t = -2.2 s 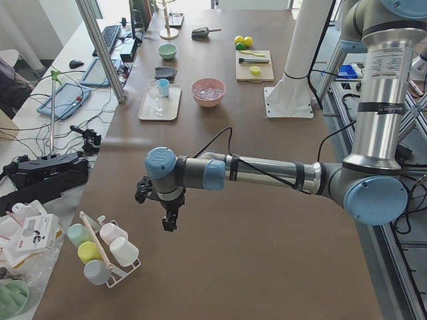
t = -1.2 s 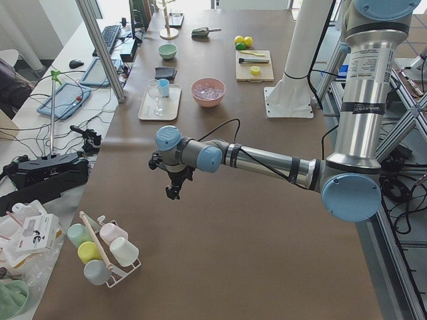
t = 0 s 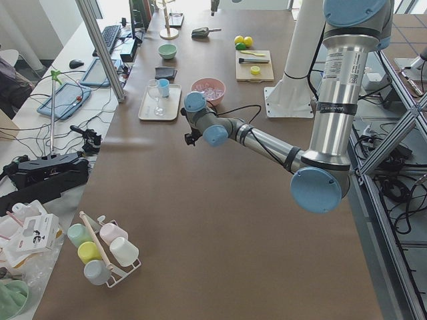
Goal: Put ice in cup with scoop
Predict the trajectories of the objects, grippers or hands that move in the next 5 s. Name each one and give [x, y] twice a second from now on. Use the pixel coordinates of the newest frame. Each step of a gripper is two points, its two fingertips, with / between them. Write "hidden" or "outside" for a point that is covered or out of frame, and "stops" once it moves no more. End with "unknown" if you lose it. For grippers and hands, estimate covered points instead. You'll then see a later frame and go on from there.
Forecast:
metal scoop: [204, 32] [204, 32] [204, 32] [204, 32] [204, 32] [204, 32] [204, 32] [205, 31] [204, 27] [202, 20] [198, 20]
robot's left gripper: [194, 145]/[211, 137] [200, 135]/[216, 128] [198, 130]/[214, 127] [196, 124]/[212, 124] [199, 118]/[215, 119] [199, 115]/[215, 116] [199, 113]/[214, 113] [203, 112]/[218, 112] stops
robot's right gripper: [215, 9]/[219, 4] [217, 16]/[219, 11] [219, 21]/[221, 15] [221, 23]/[222, 17] [221, 25]/[221, 20] [220, 26]/[221, 22] [221, 27]/[221, 24] [222, 26]/[222, 25] [224, 21]/[224, 20] [222, 11]/[221, 10] [217, 5]/[215, 4]

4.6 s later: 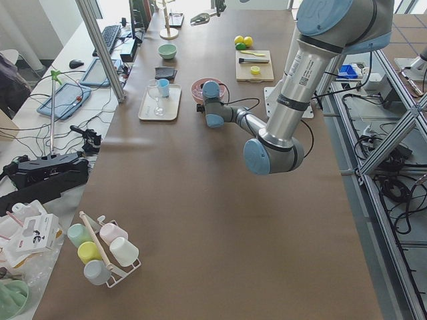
metal scoop: [202, 19] [197, 21] [199, 24] [201, 27] [203, 30] [204, 34] [204, 41] [204, 49] [205, 56] [207, 61] [208, 67]
robot's right gripper: [222, 10]/[220, 8] [215, 5]/[213, 4] [207, 3]/[205, 1] [208, 6]/[205, 5] [210, 7]/[207, 6] [211, 9]/[208, 8] [213, 15]/[210, 14] [211, 25]/[208, 24] [210, 31]/[207, 31] [211, 37]/[208, 37] [213, 40]/[210, 40]

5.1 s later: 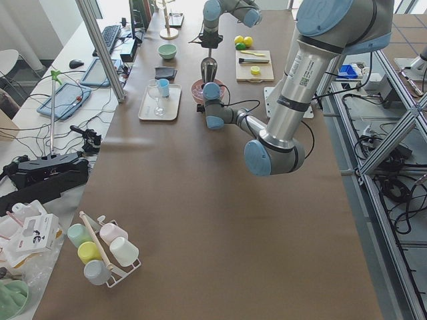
metal scoop: [209, 68] [209, 71] [208, 73] [208, 76] [207, 78] [207, 79] [207, 81] [207, 82] [208, 84] stops
robot's right gripper: [214, 41]/[210, 41] [213, 44]/[210, 44] [214, 47]/[210, 47] [212, 50]/[209, 49] [211, 53]/[208, 52] [211, 55]/[207, 55] [211, 58]/[208, 58] [211, 62]/[208, 61] [211, 65]/[208, 64] [212, 69]/[208, 68] [212, 72]/[209, 72]

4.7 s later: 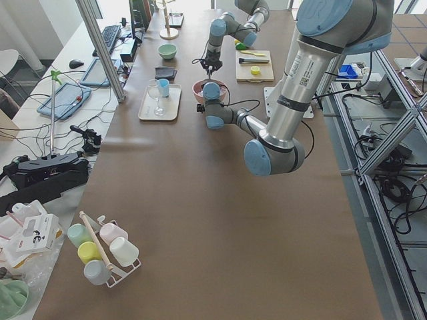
metal scoop: [209, 85] [211, 85] [212, 85] [208, 80] [200, 71] [192, 63] [182, 59] [176, 60] [171, 63] stops
clear ice cubes: hidden hidden hidden hidden hidden [189, 65] [179, 61] [173, 62] [168, 65] stops
robot's left gripper: [203, 112]/[217, 112] [203, 112]/[217, 112] [203, 112]/[217, 112] [203, 112]/[217, 112] [202, 112]/[217, 112] [201, 114]/[216, 114] [200, 115]/[215, 115] [201, 114]/[216, 113] [202, 108]/[218, 107] [203, 109]/[219, 107] [195, 120]/[213, 117]
robot's right gripper: [212, 70]/[208, 69] [213, 74]/[210, 74] [216, 74]/[213, 74] [216, 67]/[213, 67] [213, 58]/[209, 57] [209, 51]/[206, 50] [204, 50]/[202, 49] [193, 51]/[192, 49] [189, 53]/[187, 51] [191, 51]/[190, 50] [193, 52]/[191, 50]

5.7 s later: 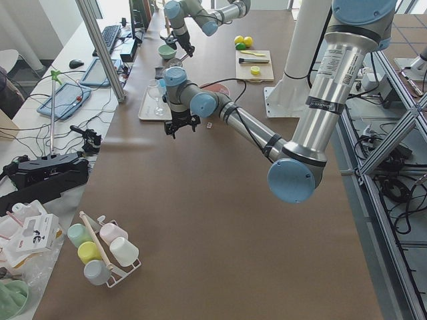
clear ice cubes: [171, 68] [171, 69] [171, 69] [171, 70] [171, 70] [171, 70] [171, 71] [168, 76] [165, 81] stops
robot's left gripper: [175, 137]/[193, 131] [163, 155]/[179, 143] [158, 186]/[171, 168] [168, 229]/[176, 205] [171, 236]/[178, 212] stops
robot's right gripper: [193, 51]/[191, 50] [192, 52]/[190, 50] [193, 51]/[191, 49] [193, 49]/[191, 47] [193, 48]/[191, 46] [193, 47]/[190, 45] [192, 46]/[189, 45] [192, 44]/[190, 42] [191, 43]/[189, 42] [191, 41]/[188, 40] [191, 40]/[188, 38]

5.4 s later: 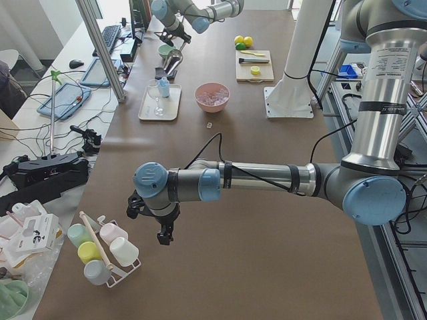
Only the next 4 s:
metal scoop: [173, 61] [183, 43] [192, 25] [199, 15] [199, 21] [199, 27] [200, 32] [202, 37] [203, 38]
robot's right gripper: [191, 37]/[188, 35] [196, 20]/[194, 19] [210, 8]/[210, 6] [222, 6]/[222, 5] [220, 15]/[220, 14] [219, 23]/[219, 21] [220, 28]/[220, 27] stops

